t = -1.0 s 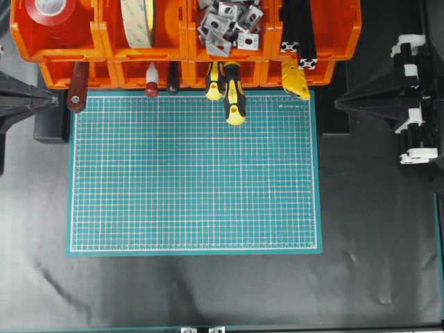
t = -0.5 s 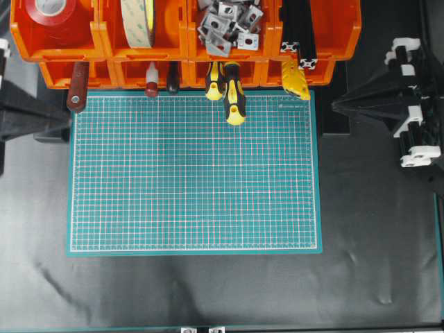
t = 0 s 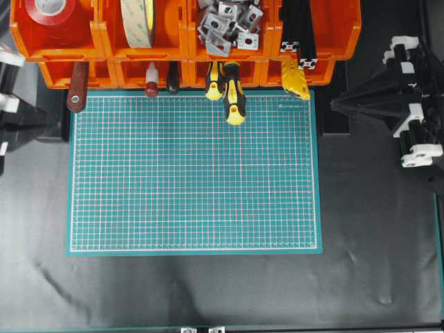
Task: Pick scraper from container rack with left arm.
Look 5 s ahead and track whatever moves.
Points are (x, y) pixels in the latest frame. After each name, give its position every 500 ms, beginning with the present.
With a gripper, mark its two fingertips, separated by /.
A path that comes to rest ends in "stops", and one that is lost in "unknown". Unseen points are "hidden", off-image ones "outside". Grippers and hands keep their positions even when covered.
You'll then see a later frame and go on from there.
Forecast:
scraper with wooden handle: (83, 60) (83, 60) (83, 60) (83, 60) (83, 60) (84, 60) (85, 73) (103, 120) (157, 182) (207, 149) (215, 140)
robot's left gripper: (58, 116)/(56, 121) (68, 123)/(68, 128) (72, 110)/(76, 134) (77, 85)/(86, 136) (72, 70)/(83, 119) (75, 84)/(81, 110) (67, 103)/(71, 121) (34, 149)/(38, 168) (130, 224)/(126, 236) (195, 167)/(189, 178) (203, 159)/(196, 170)
robot's right gripper: (350, 93)/(349, 85) (353, 101)/(351, 92) (361, 101)/(360, 93) (374, 97)/(372, 89) (372, 99)/(370, 91) (374, 100)/(372, 92) (381, 98)/(379, 90) (381, 99)/(379, 91) (384, 98)/(382, 90) (385, 90)/(383, 82) (385, 88)/(383, 81)

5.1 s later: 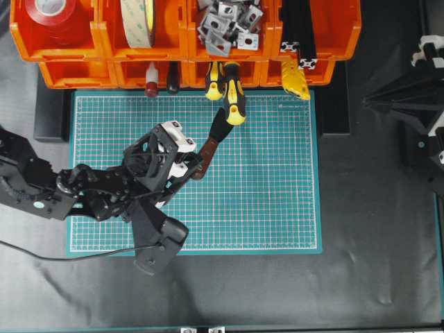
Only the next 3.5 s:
scraper with wooden handle: (215, 140) (210, 151) (205, 157) (198, 163) stops
robot's left gripper: (203, 160)/(196, 170) (210, 159)/(192, 193) (185, 158)/(178, 206) (157, 168)/(155, 216) (122, 159)/(121, 216) (25, 92)/(22, 155) outside outside
robot's right gripper: (385, 88)/(383, 80) (387, 87)/(385, 79) (388, 86)/(386, 79) (387, 87)/(385, 79) (392, 85)/(390, 77) (395, 85)/(392, 77) (403, 88)/(400, 80) (404, 88)/(401, 80)

